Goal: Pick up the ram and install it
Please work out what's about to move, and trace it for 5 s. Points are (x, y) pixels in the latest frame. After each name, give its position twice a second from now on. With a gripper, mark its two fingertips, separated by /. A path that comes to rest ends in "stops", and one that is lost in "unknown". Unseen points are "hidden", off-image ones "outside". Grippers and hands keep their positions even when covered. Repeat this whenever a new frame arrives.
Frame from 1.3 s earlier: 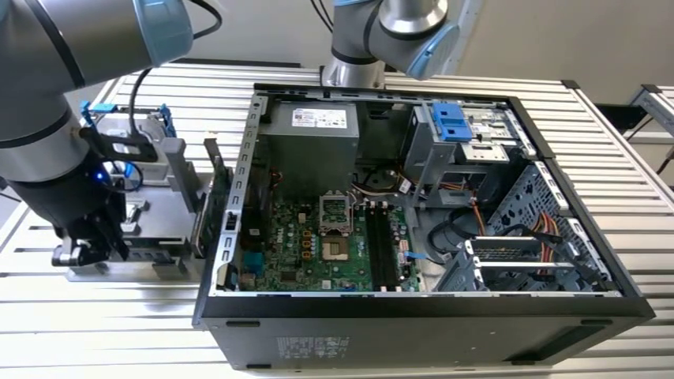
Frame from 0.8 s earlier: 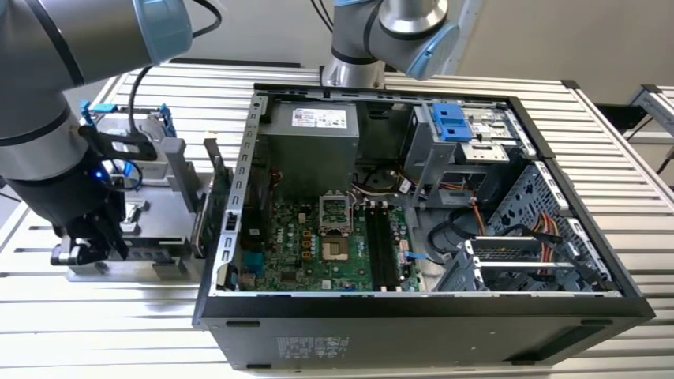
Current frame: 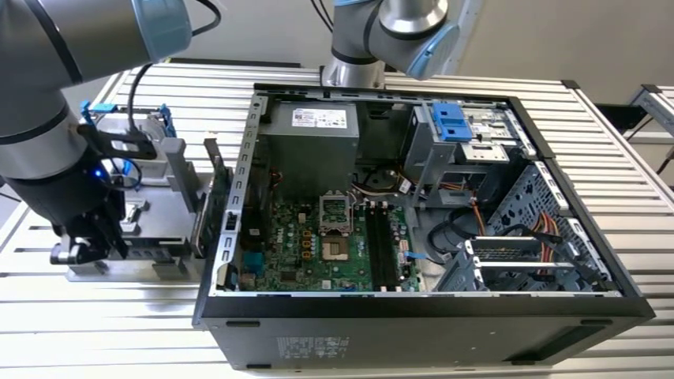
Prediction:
RAM stick: (120, 254) (119, 252) (118, 251) (117, 249) (116, 248) (114, 246) (113, 245) (112, 243) stops
gripper: (120, 256)/(120, 256) (119, 254)/(119, 254) (118, 253)/(118, 253) (117, 251)/(117, 251) (116, 250)/(116, 250) (115, 249)/(115, 249) (114, 248)/(114, 248) (113, 246)/(113, 246) stops

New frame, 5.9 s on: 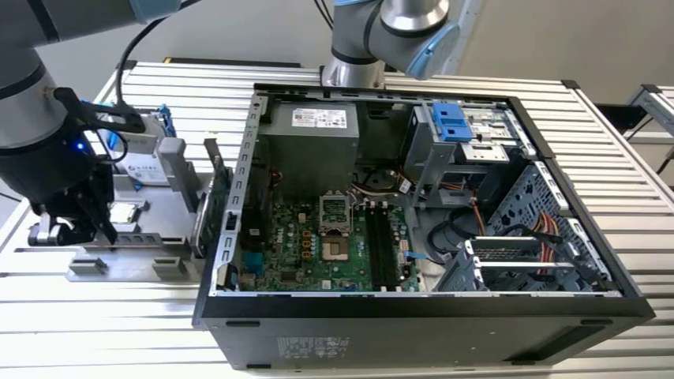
RAM stick: (108, 239) (107, 238) (107, 237) (105, 236) (104, 235) (103, 233) (102, 232) (101, 231) stops
gripper: (108, 241)/(108, 241) (107, 239)/(107, 239) (106, 238)/(106, 238) (105, 237)/(105, 237) (104, 236)/(104, 236) (103, 235)/(103, 235) (102, 234)/(102, 234) (102, 233)/(102, 233) stops

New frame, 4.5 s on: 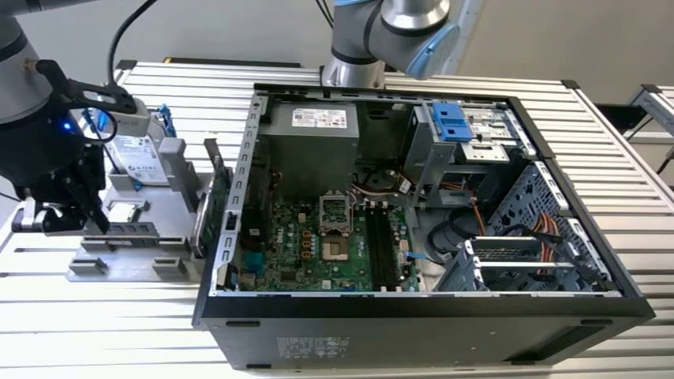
RAM stick: (100, 228) (99, 227) (98, 226) (97, 225) (95, 223) (94, 223) (93, 222) (92, 220) stops
gripper: (100, 230)/(100, 230) (99, 229)/(99, 229) (98, 228)/(98, 228) (97, 227)/(97, 227) (96, 225)/(96, 225) (95, 224)/(95, 224) (94, 223)/(94, 223) (93, 222)/(93, 222) stops

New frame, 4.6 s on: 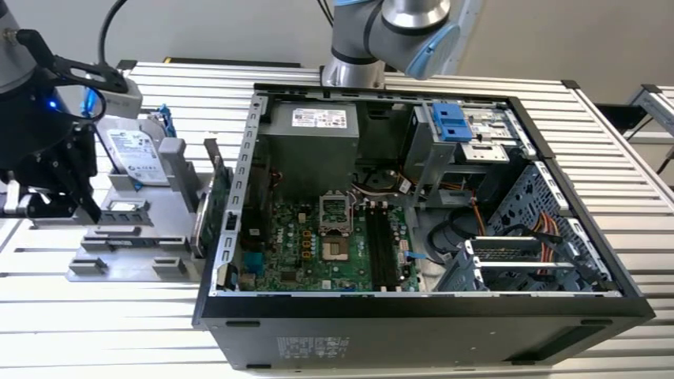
RAM stick: (90, 218) (89, 216) (88, 215) (87, 213) (86, 212) (85, 210) (83, 208) (81, 206) (79, 205) stops
gripper: (91, 219)/(91, 219) (90, 218)/(90, 218) (88, 216)/(88, 216) (87, 215)/(87, 215) (86, 213)/(86, 213) (85, 212)/(85, 212) (83, 210)/(83, 210) (82, 208)/(82, 208) (80, 206)/(80, 206) stops

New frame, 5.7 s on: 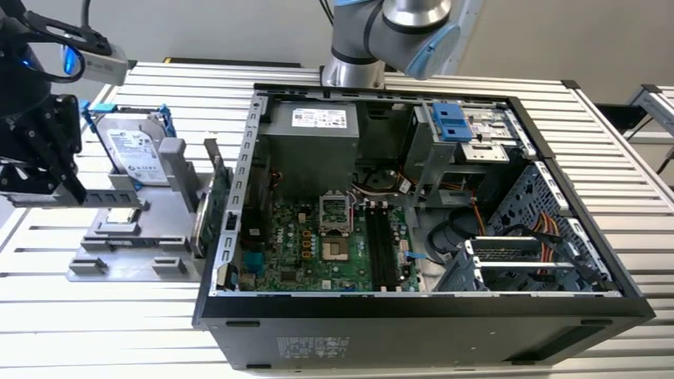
RAM stick: (74, 198) (72, 196) (70, 194) (69, 191) (67, 189) (66, 188) (65, 186) (63, 185) stops
gripper: (75, 200)/(75, 200) (74, 198)/(74, 198) (72, 196)/(72, 196) (70, 193)/(70, 193) (67, 190)/(67, 190) (66, 189)/(66, 189) (65, 187)/(65, 187) (64, 186)/(64, 186) stops

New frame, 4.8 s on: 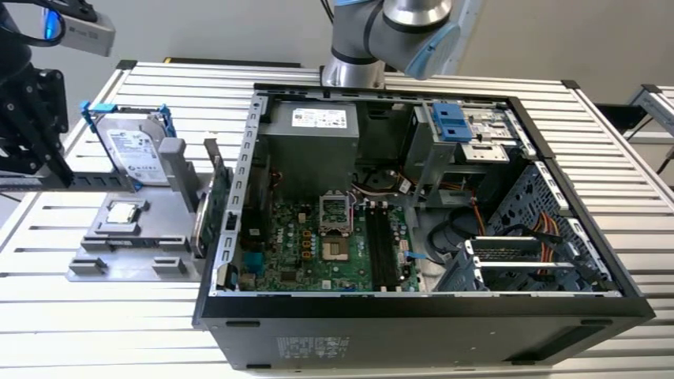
RAM stick: (60, 182) (59, 181) (57, 179) (56, 178) (54, 176) (52, 174) (50, 173) (50, 172) (48, 170) stops
gripper: (61, 183)/(61, 183) (60, 181)/(60, 181) (59, 180)/(59, 180) (58, 178)/(58, 178) (56, 177)/(56, 177) (55, 175)/(55, 175) (54, 174)/(54, 174) (53, 172)/(53, 172) stops

